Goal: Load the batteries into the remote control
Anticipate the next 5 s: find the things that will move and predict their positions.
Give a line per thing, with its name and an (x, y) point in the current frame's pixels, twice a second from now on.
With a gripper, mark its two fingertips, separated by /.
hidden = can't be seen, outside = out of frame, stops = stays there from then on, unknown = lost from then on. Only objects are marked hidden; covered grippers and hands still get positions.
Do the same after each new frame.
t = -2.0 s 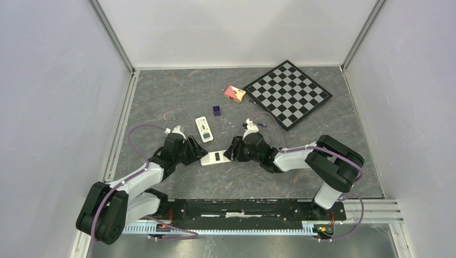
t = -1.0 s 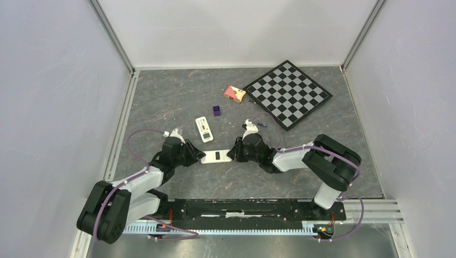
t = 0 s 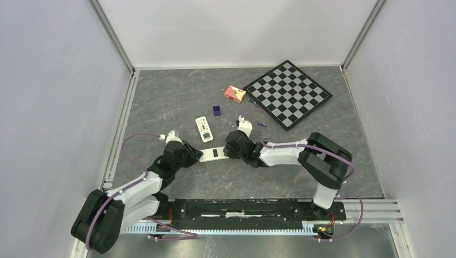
white remote with black label: (214, 154) (214, 157) (214, 157) (215, 157) (230, 149) (257, 141) (288, 142) (290, 142) (290, 142) (291, 144) (293, 149)
robot's left gripper: (199, 155)/(202, 153) (186, 149)/(198, 143) (169, 142)/(185, 133) (165, 144)/(182, 135) (165, 144)/(182, 136) (170, 146)/(186, 138) (172, 145)/(189, 138) (170, 143)/(187, 137) (168, 145)/(185, 138) (169, 146)/(186, 139) (173, 146)/(189, 139)
robot's right gripper: (224, 150)/(229, 151) (225, 149)/(239, 138) (221, 162)/(220, 143) (218, 163)/(213, 148) (226, 162)/(225, 152) (265, 145)/(273, 139) (285, 142)/(296, 142) (280, 133)/(297, 132) (275, 135)/(294, 132) (282, 142)/(298, 140) (288, 150)/(299, 149)

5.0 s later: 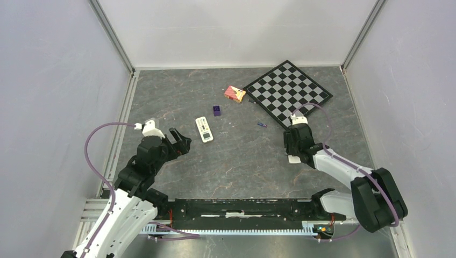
white remote with beige back: (204, 129) (204, 129) (204, 129) (204, 129) hidden hidden hidden (233, 153) (234, 153) stops
robot's left gripper: (172, 146)/(189, 139) (173, 145)/(190, 139) (165, 144)/(182, 136) (157, 148)/(174, 139) (159, 148)/(175, 138) (181, 131)/(197, 127) (214, 122)/(223, 139) (237, 143)/(235, 163) (239, 147)/(236, 166) (239, 144)/(237, 163) (239, 148)/(237, 159)
robot's right gripper: (288, 148)/(299, 147) (283, 149)/(302, 147) (228, 142)/(244, 133) (201, 142)/(217, 134) (208, 138)/(215, 134) (232, 134)/(237, 126) (243, 158)/(245, 148) (244, 159)/(245, 149) (245, 161)/(245, 150) (245, 159)/(245, 149) (244, 160)/(245, 144)

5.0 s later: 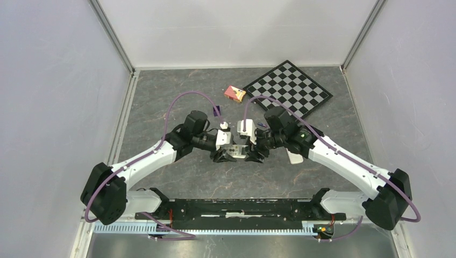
white remote with beige back: (236, 151) (239, 144) (238, 132) (237, 128) (235, 128) (235, 125) (232, 140) (232, 139) (230, 133) stops
robot's left gripper: (238, 148)/(237, 160) (240, 143)/(242, 153) (242, 133)/(242, 141) (243, 132)/(242, 140) (238, 128)/(241, 141) (222, 123)/(233, 136) (241, 145)/(241, 154) (240, 141)/(241, 150) (240, 133)/(241, 141) (240, 133)/(240, 142) (237, 128)/(239, 143)
robot's right gripper: (244, 159)/(245, 146) (243, 147)/(252, 127) (248, 137)/(253, 120) (237, 128)/(241, 115) (232, 123)/(236, 116) (228, 120)/(234, 111) (225, 140)/(227, 129) (233, 144)/(239, 122) (234, 156)/(239, 138) (229, 152)/(230, 139) (228, 149)/(229, 140)

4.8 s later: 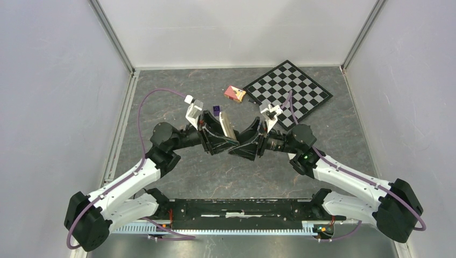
white remote with beige back: (229, 131) (228, 135) (230, 136) (231, 138) (232, 141) (230, 142) (228, 151) (229, 159) stops
beige battery cover: (232, 139) (233, 142) (235, 141) (237, 141) (238, 144) (236, 144) (235, 153) (236, 159) (234, 162) stops
robot's left gripper: (239, 132)/(239, 141) (229, 124)/(237, 134) (228, 136)/(236, 139) (223, 136)/(229, 138) (225, 139)/(230, 140) (225, 138)/(227, 138) (222, 145)/(224, 146) (223, 156)/(225, 156) stops
robot's right gripper: (229, 150)/(229, 141) (231, 149)/(234, 137) (236, 144)/(240, 132) (237, 147)/(240, 135) (236, 150)/(239, 138) (237, 150)/(239, 138) (241, 144)/(253, 127) (249, 164)/(253, 163) (240, 162)/(244, 161) (238, 161)/(240, 161) (236, 161)/(239, 160)

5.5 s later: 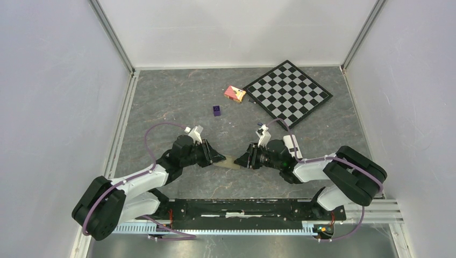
white remote with beige back: (227, 161) (227, 161) (227, 161) (227, 162) (225, 160) (223, 161) (222, 159) (235, 153) (233, 155) (228, 139) (228, 136)
beige battery cover: (234, 163) (233, 163) (233, 163) (234, 164) (233, 159) hidden hidden hidden hidden (265, 145) (265, 145)
robot's left gripper: (222, 158)/(224, 158) (222, 159)/(224, 158) (223, 159)/(225, 158) (223, 159)/(225, 159) (221, 158)/(223, 157) (220, 158)/(222, 157) (218, 156)/(221, 156) (231, 149)/(232, 151) (230, 154)/(231, 158) (226, 133)/(230, 143) (226, 123)/(227, 128)
robot's right gripper: (234, 162)/(238, 161) (233, 162)/(238, 162) (234, 162)/(237, 162) (234, 161)/(236, 162) (235, 158)/(237, 158) (237, 141)/(241, 140) (238, 144)/(249, 137) (239, 153)/(240, 133) (237, 162)/(237, 159) (232, 145)/(232, 142) (231, 141)/(231, 139)

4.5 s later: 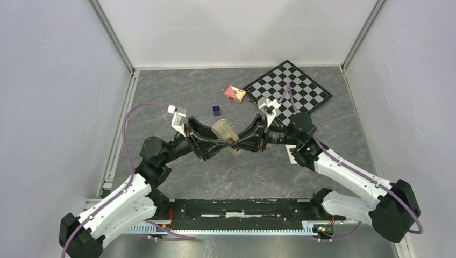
white remote with beige back: (228, 138) (228, 135) (217, 136) (213, 141) (218, 147) (219, 148) (218, 143) (226, 140) (231, 139) stops
small blue battery: hidden hidden hidden hidden (262, 125) (262, 125) hidden (246, 134) (238, 143) (235, 143) (234, 143)
robot's left gripper: (226, 131)/(229, 141) (227, 123)/(228, 127) (218, 121)/(220, 123) (214, 131)/(217, 133) (220, 136)/(222, 138) (220, 137)/(223, 138) (219, 132)/(221, 133) (226, 128)/(227, 129) (231, 127)/(232, 127) stops
robot's right gripper: (232, 144)/(232, 141) (231, 141)/(231, 139) (234, 134)/(242, 124) (253, 123)/(266, 122) (258, 120)/(264, 115) (259, 125)/(260, 124) (259, 122)/(259, 122) (244, 133)/(244, 133) (239, 141)/(239, 141) (236, 139)/(236, 139) (234, 141)/(234, 141)

